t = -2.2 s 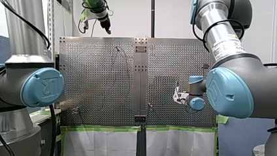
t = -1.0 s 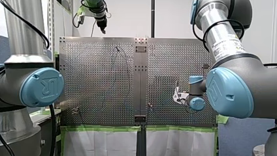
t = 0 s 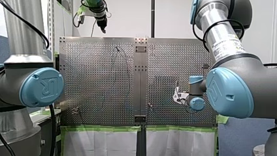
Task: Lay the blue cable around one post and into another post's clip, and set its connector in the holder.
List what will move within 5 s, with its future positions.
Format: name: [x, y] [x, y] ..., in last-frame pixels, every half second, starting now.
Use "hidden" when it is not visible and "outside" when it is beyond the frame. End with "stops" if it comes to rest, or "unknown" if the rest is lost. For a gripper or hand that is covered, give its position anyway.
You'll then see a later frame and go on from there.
robot's left gripper: [104, 27] [105, 26] [113, 27] [125, 43] [131, 62] [133, 79] [136, 97] [130, 114] [131, 115] [131, 110] [135, 106]
robot's right gripper: [185, 96] [185, 96] [185, 96] [184, 93] [183, 89] [180, 91] [175, 92] [171, 93] [168, 93] stops

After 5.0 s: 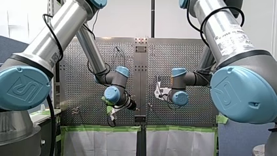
robot's left gripper: [135, 106] [138, 107] [139, 105] [141, 106] [141, 103] [142, 104] [143, 107] [143, 109] [142, 113] [140, 111] [141, 110]
robot's right gripper: [167, 92] [166, 92] [166, 92] [165, 92] [166, 93] [168, 93] [172, 97] [174, 103] [175, 107] [178, 107] [179, 106]

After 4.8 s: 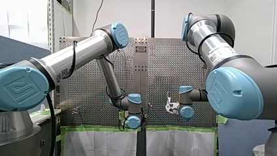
robot's right gripper: [179, 106] [180, 105] [181, 109] [182, 112] [182, 110] [181, 108] [181, 107] [184, 106] [184, 104] [184, 108] [188, 106]

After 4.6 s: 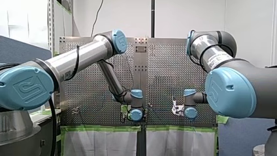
robot's left gripper: [141, 105] [140, 105] [141, 108] [141, 108] [144, 107] [150, 103] stops

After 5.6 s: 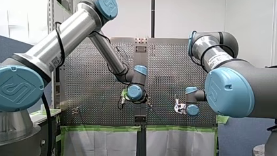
robot's left gripper: [145, 99] [138, 93] [139, 80] [134, 67] [122, 59] [116, 61] [113, 59] [113, 58] [117, 57] [114, 59] [114, 60]

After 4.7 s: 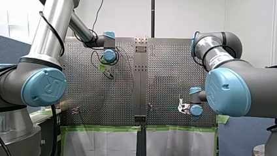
blue cable: [133, 88] [133, 88] [132, 87] [132, 85] [134, 83] [136, 82] [137, 82] stops
robot's right gripper: [191, 108] [191, 107] [189, 102] [190, 94] [192, 82] [192, 70] [198, 64] [208, 57] [208, 62] [208, 62] [211, 66]

